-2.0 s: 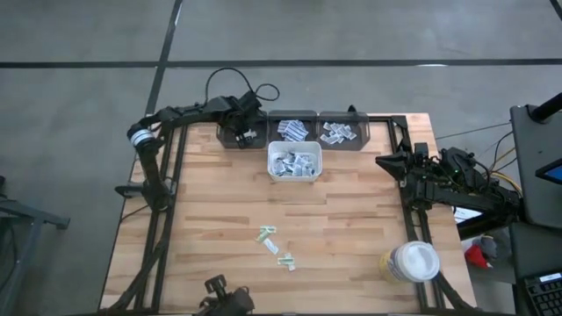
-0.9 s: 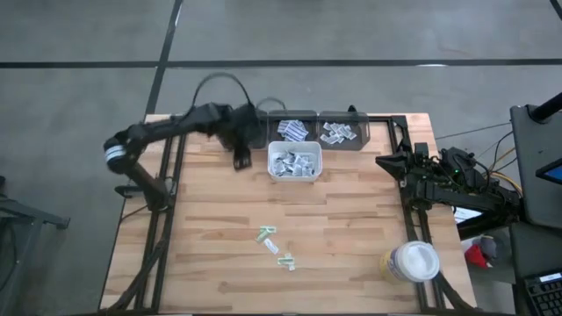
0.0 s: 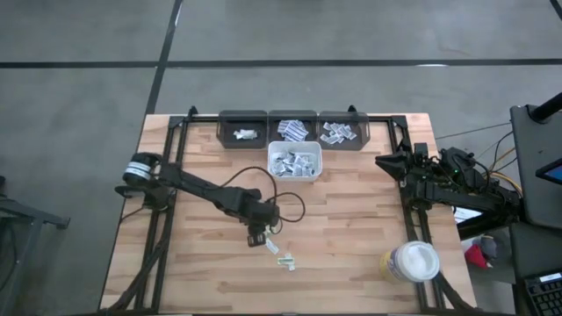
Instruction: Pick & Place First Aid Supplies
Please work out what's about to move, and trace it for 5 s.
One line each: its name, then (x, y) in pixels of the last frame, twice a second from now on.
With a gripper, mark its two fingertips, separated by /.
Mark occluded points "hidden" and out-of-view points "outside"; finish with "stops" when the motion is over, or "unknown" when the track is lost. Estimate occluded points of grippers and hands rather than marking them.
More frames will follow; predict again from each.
green printed packet: (268, 229) (268, 229) hidden hidden hidden hidden hidden hidden hidden hidden (247, 135)
robot's left gripper: (265, 219)/(266, 226) (264, 220)/(265, 227) (258, 213)/(259, 220) (254, 203)/(256, 210) (260, 204)/(261, 211) (258, 208)/(259, 215) (257, 211)/(257, 213) (256, 207)/(256, 207) (244, 159)/(244, 159) (239, 128)/(239, 128) (246, 127)/(247, 130)

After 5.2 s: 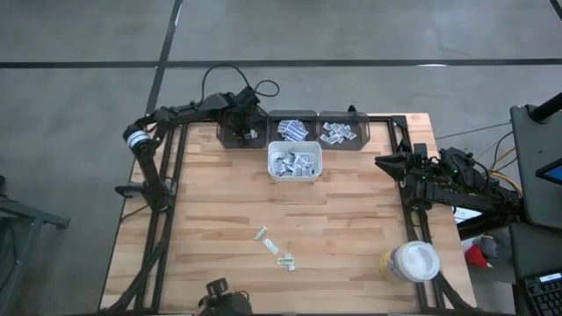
robot's left gripper: (246, 123)/(248, 128) (251, 157)/(252, 163) (263, 207)/(265, 215) (262, 222)/(265, 228) (259, 226)/(262, 233) (254, 220)/(257, 226) (258, 221)/(261, 228) (253, 224)/(254, 225) (251, 196)/(251, 196) (241, 124)/(241, 124) (250, 126)/(250, 126)

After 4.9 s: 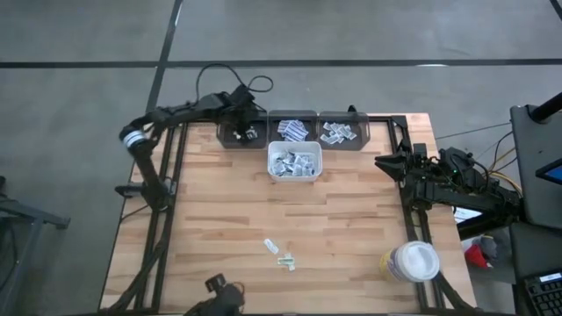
white packet: (271, 246) (271, 246) (271, 246) (271, 246) (271, 246) (271, 246) hidden hidden hidden (241, 130) (243, 133)
robot's left gripper: (248, 125)/(248, 125) (252, 118)/(254, 122) (258, 138)/(259, 145) (272, 201)/(271, 211) (277, 234)/(275, 243) (277, 239)/(274, 247) (274, 240)/(274, 243) (267, 222)/(267, 222) (245, 145)/(245, 145) (238, 119)/(238, 119) (240, 132)/(240, 132)

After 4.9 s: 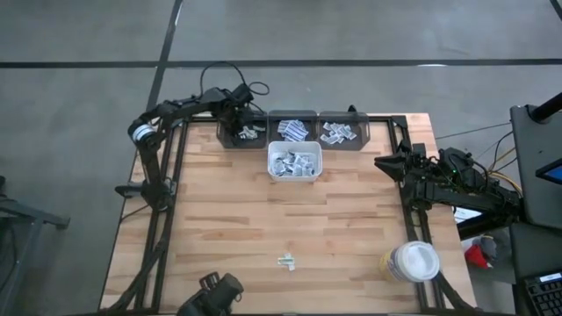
green printed packet: (285, 261) (285, 261) (285, 261) (285, 261) hidden hidden hidden hidden hidden hidden (246, 131)
white packet: (290, 262) (290, 262) (290, 262) (290, 262) (290, 262) hidden hidden hidden (271, 263) stops
robot's left gripper: (238, 130)/(238, 130) (240, 128)/(241, 131) (255, 143)/(256, 149) (275, 212)/(275, 220) (283, 254)/(282, 263) (285, 257)/(285, 265) (284, 257)/(284, 264) (278, 260)/(278, 260) (257, 211)/(257, 211) (245, 125)/(245, 125) (242, 124)/(242, 124)

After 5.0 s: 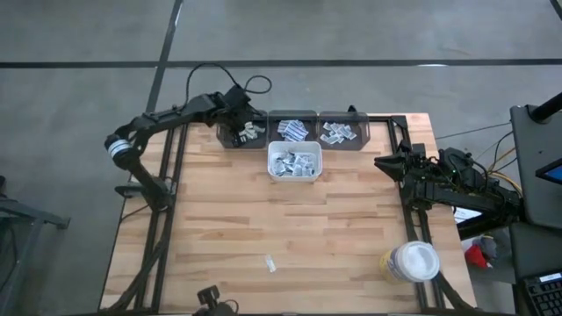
robot's left gripper: (242, 124)/(242, 124) (245, 133)/(245, 133) (240, 132)/(243, 138) (254, 184)/(253, 193) (276, 244)/(272, 253) (276, 252)/(273, 259) (270, 254)/(266, 260) (264, 251)/(264, 251) (266, 235)/(266, 235) (264, 217)/(264, 217) (245, 136)/(245, 136)

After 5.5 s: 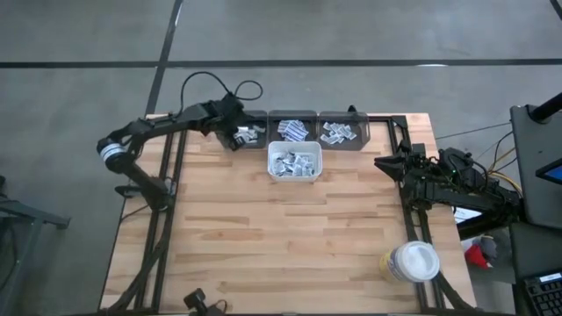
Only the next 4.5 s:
robot's left gripper: (236, 126)/(236, 126) (241, 130)/(241, 130) (245, 127)/(250, 133) (250, 155)/(253, 163) (234, 195)/(235, 204) (227, 177)/(228, 186) (216, 178)/(216, 187) stops
robot's right gripper: (374, 163)/(374, 160) (374, 163)/(374, 160) (374, 163)/(374, 160) (374, 163)/(374, 160) (374, 167)/(374, 163) (378, 170)/(378, 167) (368, 173)/(368, 170) (367, 170)/(367, 167) stops

